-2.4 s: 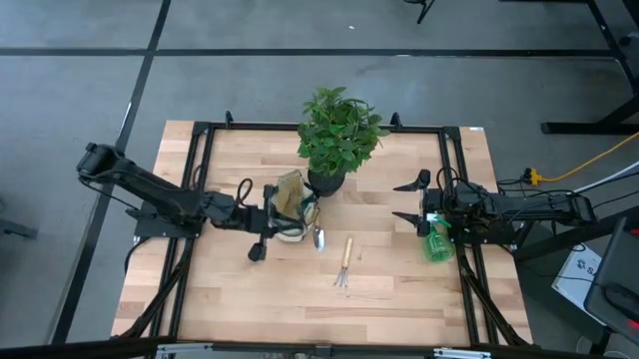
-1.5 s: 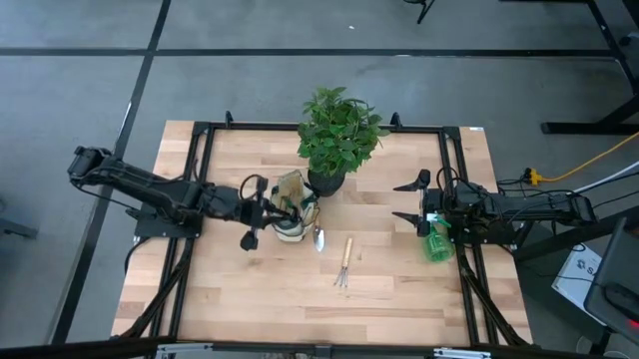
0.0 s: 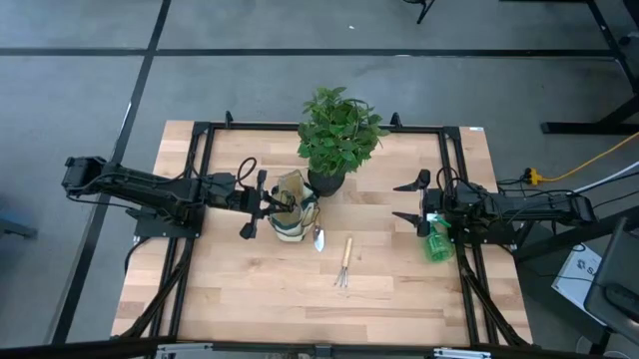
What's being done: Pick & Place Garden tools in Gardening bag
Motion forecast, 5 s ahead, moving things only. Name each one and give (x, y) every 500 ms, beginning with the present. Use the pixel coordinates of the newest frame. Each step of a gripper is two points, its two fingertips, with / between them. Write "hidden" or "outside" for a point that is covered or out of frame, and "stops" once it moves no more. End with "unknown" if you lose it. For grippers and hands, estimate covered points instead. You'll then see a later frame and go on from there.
green-handled pruning shears: (291, 215) (291, 215) (291, 215) (291, 215) (294, 209) (292, 203) (289, 197) (285, 190) (281, 183) (277, 188) (274, 194)
robot's left gripper: (288, 209)/(288, 211) (288, 209)/(288, 210) (288, 211)/(288, 213) (287, 211)/(287, 213) (288, 209)/(287, 212) (287, 208)/(287, 210) (283, 203)/(283, 205) (285, 205)/(285, 207) (275, 183)/(275, 185) (268, 194)/(267, 196) (271, 194)/(270, 195)

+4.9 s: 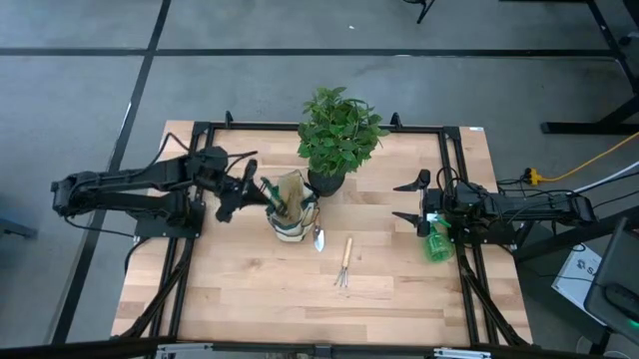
green-handled pruning shears: (275, 197) (274, 184) (276, 178) (278, 180) (278, 187) (278, 194) (278, 200) stops
robot's left gripper: (269, 203)/(268, 204) (267, 186)/(266, 187) (269, 177)/(269, 178) (273, 179)/(272, 180) (276, 181)/(273, 183) (280, 182)/(275, 187) (283, 181)/(278, 188) (283, 183)/(280, 192) (287, 217)/(283, 226) (310, 247)/(308, 256) (331, 249)/(331, 258)

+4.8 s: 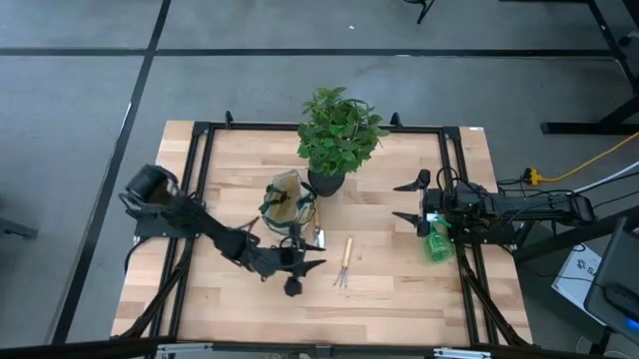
wooden-handled hand rake: (344, 262) (344, 262) (344, 262) (344, 262) (345, 263) (345, 263) (345, 262) (344, 259) (340, 253) (329, 243) (315, 233)
robot's left gripper: (325, 251)/(326, 260) (331, 255)/(331, 264) (332, 264)/(330, 273) (338, 287)/(336, 295) (336, 280)/(335, 288) (337, 281)/(335, 289) (336, 285)/(335, 286) (337, 281)/(337, 281) (333, 276)/(333, 276) (323, 276)/(323, 276) (308, 269)/(308, 269)

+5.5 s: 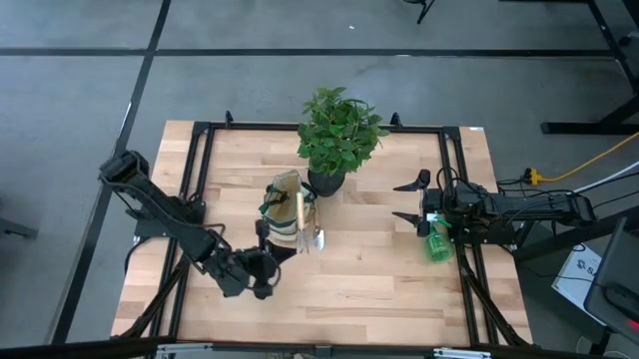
canvas gardening bag: (289, 205) (289, 205) (289, 205) (289, 205) (287, 201) (287, 200) (287, 200) (287, 200) (287, 200) (285, 198) (283, 193)
green-handled pruning shears: (278, 200) (278, 200) (278, 200) (278, 200) (276, 195) (276, 193) (276, 193) (276, 193) (276, 193) (274, 191) (271, 185)
wooden-handled hand rake: (302, 223) (297, 214) (292, 205) (288, 199) (287, 192) (290, 196) (291, 198) (292, 199) (292, 199) (292, 197) (291, 190)
robot's left gripper: (296, 252)/(296, 252) (285, 233)/(285, 233) (286, 225)/(286, 225) (281, 214)/(281, 214) (281, 208)/(281, 208) (280, 204)/(280, 207) (280, 211)/(277, 220) (286, 219)/(281, 231) (290, 245)/(285, 256) (296, 240)/(293, 249) (288, 212)/(287, 221)

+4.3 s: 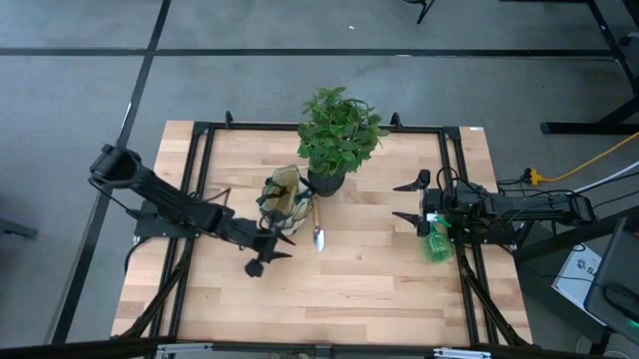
canvas gardening bag: (287, 200) (284, 195) (281, 189) (281, 185) stops
green-handled pruning shears: (276, 193) (272, 188) (271, 181) stops
wooden-handled hand rake: (292, 199) (292, 192) (290, 186) stops
robot's left gripper: (295, 247)/(292, 256) (291, 222)/(289, 231) (287, 209)/(287, 218) (299, 224)/(297, 234) (320, 226)/(317, 236) (327, 233)/(323, 241) (322, 222)/(316, 228) (324, 220)/(316, 224) (322, 221)/(314, 224) (320, 224)/(313, 228) (319, 235)/(312, 239)

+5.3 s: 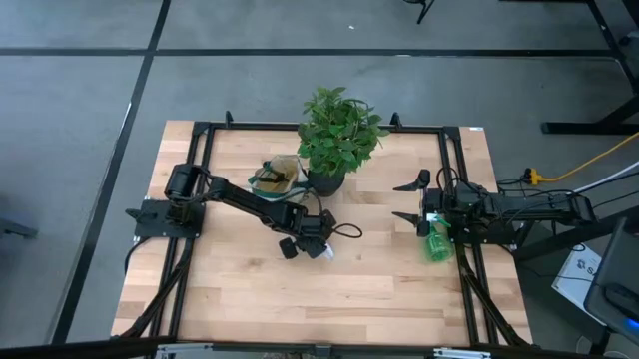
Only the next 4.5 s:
wooden-handled trowel: (318, 237) (321, 251) (321, 251) (320, 251) (319, 251) (320, 250) (327, 248) (332, 250) (333, 258) (333, 268)
robot's left gripper: (322, 242)/(315, 247) (325, 254)/(319, 260) (325, 251)/(320, 258) (324, 252)/(319, 259) (319, 253)/(317, 257) (323, 248)/(322, 251) (329, 245)/(327, 249) (331, 248)/(330, 251) (341, 256)/(339, 260) (338, 269)/(336, 273)

